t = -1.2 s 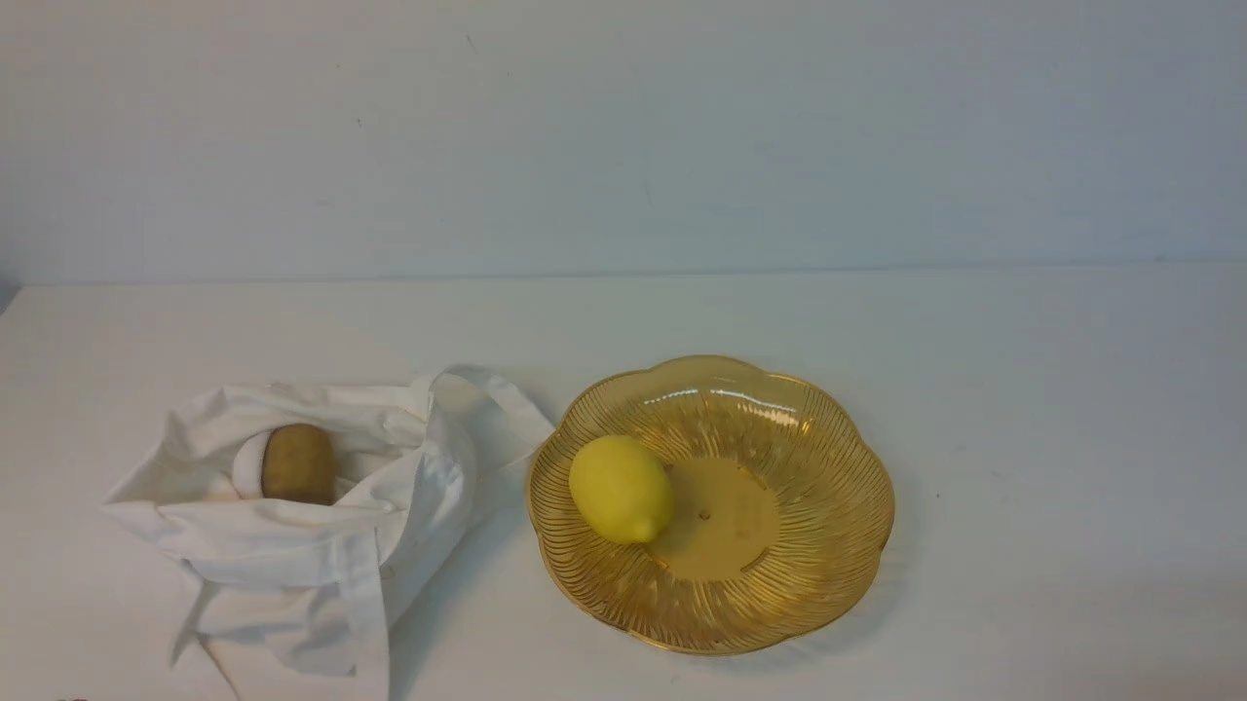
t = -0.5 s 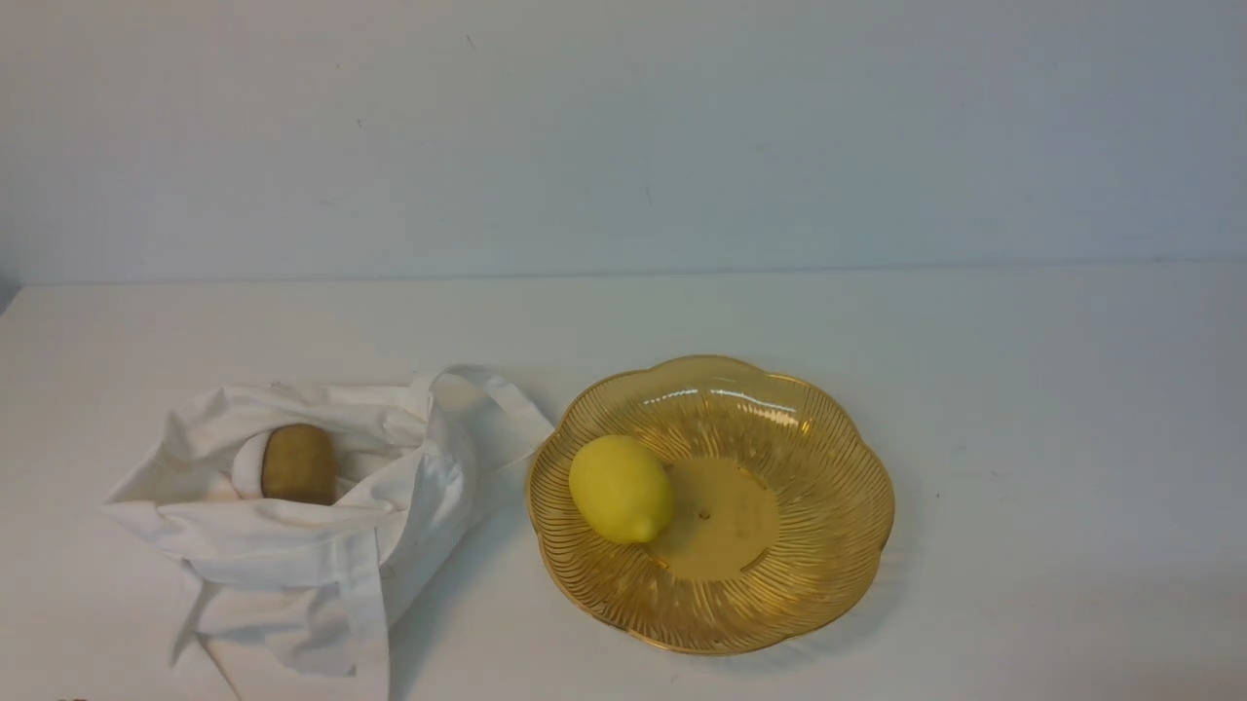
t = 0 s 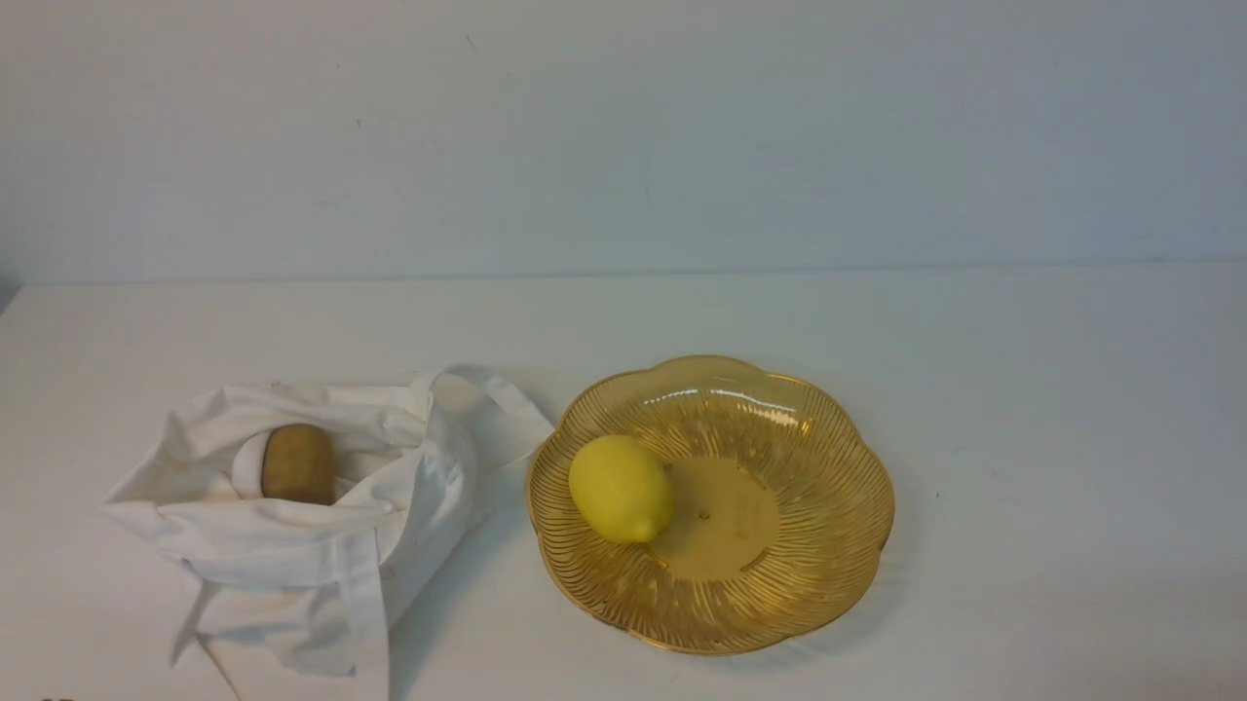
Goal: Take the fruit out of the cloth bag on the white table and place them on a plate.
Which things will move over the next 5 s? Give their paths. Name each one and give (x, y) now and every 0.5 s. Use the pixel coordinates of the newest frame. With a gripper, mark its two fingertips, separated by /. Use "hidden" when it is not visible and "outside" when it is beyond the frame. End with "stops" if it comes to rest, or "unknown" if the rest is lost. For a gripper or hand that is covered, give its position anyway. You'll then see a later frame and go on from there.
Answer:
brown kiwi: (298, 467) (298, 467) (298, 467) (298, 467) (298, 467) (295, 471) (286, 481) (442, 489) (598, 497) (720, 539) (699, 555)
robot's left gripper: outside (32, 619)/(32, 619) outside (249, 404)/(249, 404) (289, 460)/(293, 460) (256, 452)/(335, 458) (265, 472)/(321, 479) (243, 397)/(306, 402) (565, 441)/(623, 459) (710, 516)/(768, 543) (706, 478)/(786, 520)

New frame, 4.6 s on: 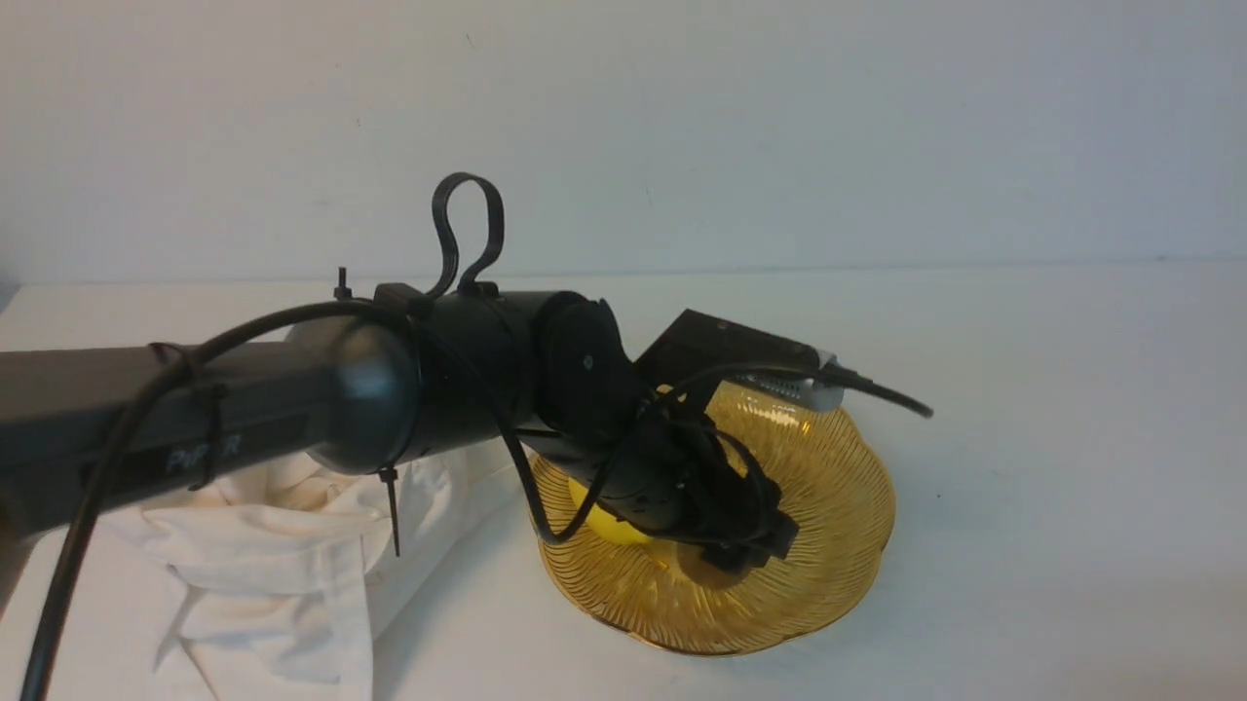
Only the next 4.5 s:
brown kiwi: (715, 549) (696, 557) (736, 537) (738, 534) (742, 537) stops
robot's left gripper: (705, 521)/(770, 551) (709, 448)/(768, 479) (404, 10)/(404, 10) outside outside (23, 620)/(23, 620) outside stops

